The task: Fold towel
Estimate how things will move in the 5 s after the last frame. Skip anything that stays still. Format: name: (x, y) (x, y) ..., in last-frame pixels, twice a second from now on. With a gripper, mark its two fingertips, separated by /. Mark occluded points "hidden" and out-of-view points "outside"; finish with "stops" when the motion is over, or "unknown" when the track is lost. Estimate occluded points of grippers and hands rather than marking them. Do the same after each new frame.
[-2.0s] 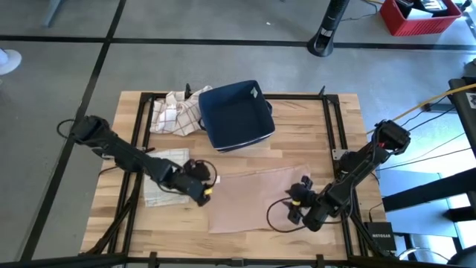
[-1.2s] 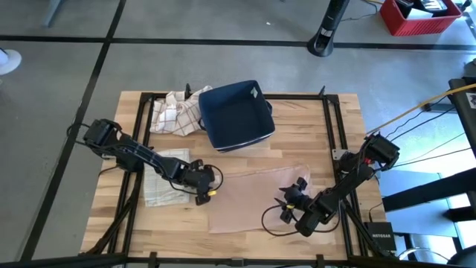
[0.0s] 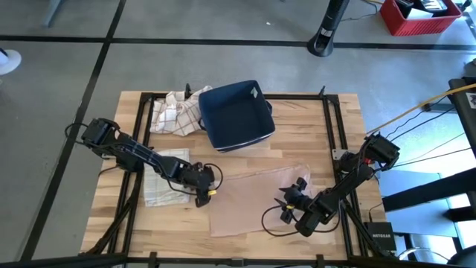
pink towel: (262, 200) (262, 201) (262, 201) (262, 201) (262, 201) (262, 201) (261, 201) (257, 196) (250, 186) (246, 179) (244, 177)
robot's left gripper: (211, 186)/(213, 192) (211, 189)/(211, 190) (212, 192)/(212, 192) (212, 191)/(212, 191) (212, 192)/(212, 192) (212, 192)/(212, 192) (210, 193)/(210, 193) (201, 182)/(201, 182) (196, 167)/(196, 167) (194, 156)/(194, 156) (192, 156)/(195, 160)
robot's right gripper: (275, 198)/(279, 189) (275, 199)/(279, 190) (285, 190)/(289, 180) (306, 169)/(313, 162) (302, 168)/(309, 163) (305, 166)/(305, 166) (301, 163)/(301, 163) (300, 161)/(300, 161) (299, 153)/(299, 153) (299, 152)/(299, 152) (297, 154)/(301, 150)

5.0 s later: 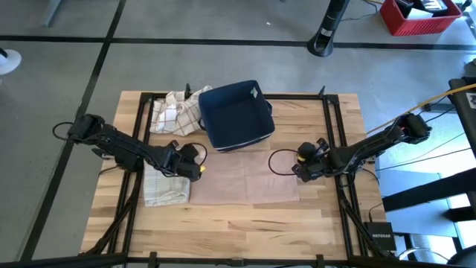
pink towel: (244, 177) (244, 177) (245, 182) (249, 196) (248, 196) stops
robot's left gripper: (192, 156)/(195, 160) (198, 188)/(200, 194) (191, 201)/(193, 207) (198, 210)/(199, 217) (206, 187)/(206, 197) (203, 187)/(202, 197) (198, 187)/(197, 197) (203, 187)/(203, 197) (203, 189)/(202, 199) (198, 189)/(197, 195) (198, 192)/(198, 193)
robot's right gripper: (297, 154)/(301, 150) (277, 186)/(279, 176) (286, 200)/(286, 191) (288, 219)/(287, 209) (282, 209)/(282, 196) (282, 206)/(282, 193) (283, 203)/(283, 191) (290, 200)/(290, 188) (291, 200)/(292, 188) (293, 198)/(293, 189) (293, 195)/(293, 193)

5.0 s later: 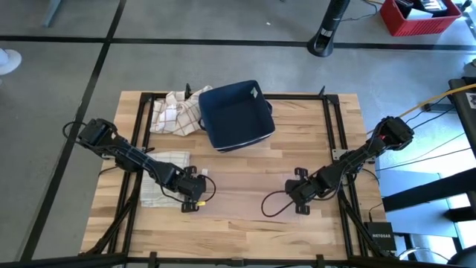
pink towel: (245, 197) (246, 192) (248, 186) (248, 180) (249, 189) (249, 196) (247, 200) (246, 201) (248, 197) (249, 194) (251, 191)
robot's left gripper: (198, 192)/(198, 193) (200, 191)/(200, 191) (200, 178)/(200, 178) (203, 163)/(203, 163) (200, 200)/(200, 200) (200, 216)/(199, 221) (202, 213)/(201, 221) (197, 211)/(198, 219) (187, 223)/(189, 230) (190, 195)/(192, 202) (198, 220)/(200, 227)
robot's right gripper: (293, 195)/(293, 193) (293, 193)/(293, 192) (293, 180)/(293, 180) (294, 164)/(294, 164) (297, 193)/(297, 193) (300, 203)/(300, 198) (287, 206)/(288, 196) (280, 205)/(280, 195) (281, 201)/(281, 191) (289, 198)/(289, 188) (259, 204)/(260, 194)

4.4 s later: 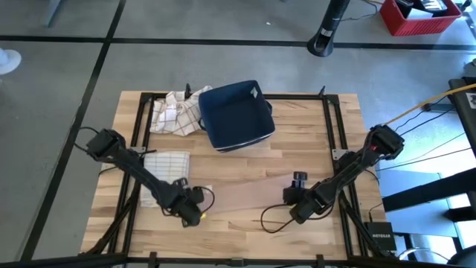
pink towel: (249, 194) (250, 192) (251, 189) (253, 188) (254, 190) (254, 190) (257, 190) (259, 190) stops
robot's left gripper: (192, 199)/(194, 207) (199, 217)/(200, 225) (202, 209)/(208, 213) (192, 189)/(197, 194) (187, 179)/(191, 185) (211, 181)/(214, 188) (199, 185)/(202, 192) (225, 195)/(226, 203) (239, 200)/(239, 207) stops
robot's right gripper: (289, 198)/(289, 188) (264, 205)/(264, 194) (252, 196)/(254, 186) (256, 201)/(257, 191) (257, 204)/(257, 194) (256, 204)/(256, 194) (275, 208)/(276, 198) (293, 197)/(299, 190) (293, 203)/(300, 199) (298, 203)/(307, 198) (292, 201)/(299, 197)

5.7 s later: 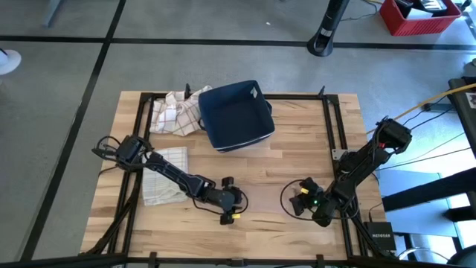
pink towel: (262, 191) (261, 191) (260, 191) (252, 190) (246, 189) (242, 189) (238, 189) stops
robot's left gripper: (242, 200)/(242, 207) (245, 195)/(246, 203) (247, 196)/(248, 203) (226, 193)/(227, 201) (234, 194)/(235, 201) (225, 190)/(225, 198) (210, 190)/(212, 198) (210, 191)/(212, 199) (204, 195)/(205, 202) (212, 187)/(214, 194) (211, 189)/(213, 196)
robot's right gripper: (290, 199)/(290, 199) (289, 200)/(290, 200) (270, 194)/(270, 194) (265, 189)/(265, 188) (253, 186)/(253, 186) (240, 182)/(241, 182) (227, 186)/(227, 186) (223, 189)/(224, 188) (221, 192)/(226, 187) (217, 187)/(222, 182) (218, 189)/(222, 181)

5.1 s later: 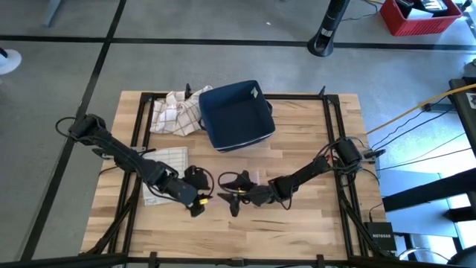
pink towel: (237, 187) (237, 187) (237, 188) (246, 189) (260, 187) (270, 184) (277, 181) (285, 170) (297, 154) stops
folded white checked towel: (165, 176) (165, 176) (165, 176) (165, 176) (165, 176) (165, 176) (165, 176) (165, 176) (172, 178) (190, 183) (209, 189)
robot's left gripper: (211, 189)/(212, 197) (211, 186)/(213, 194) (213, 198)/(215, 205) (218, 210)/(218, 217) (219, 198)/(220, 206) (218, 193)/(220, 200) (212, 195)/(214, 202) (177, 175)/(182, 180) (169, 176)/(174, 182) (196, 196)/(197, 203) (231, 201)/(232, 209)
robot's right gripper: (217, 194)/(221, 186) (227, 202)/(228, 192) (240, 200)/(240, 190) (257, 200)/(256, 190) (248, 194)/(250, 185) (265, 197)/(265, 188) (285, 185)/(284, 175) (271, 191)/(274, 182) (294, 162)/(299, 154) (266, 184)/(269, 174) (242, 195)/(244, 184)

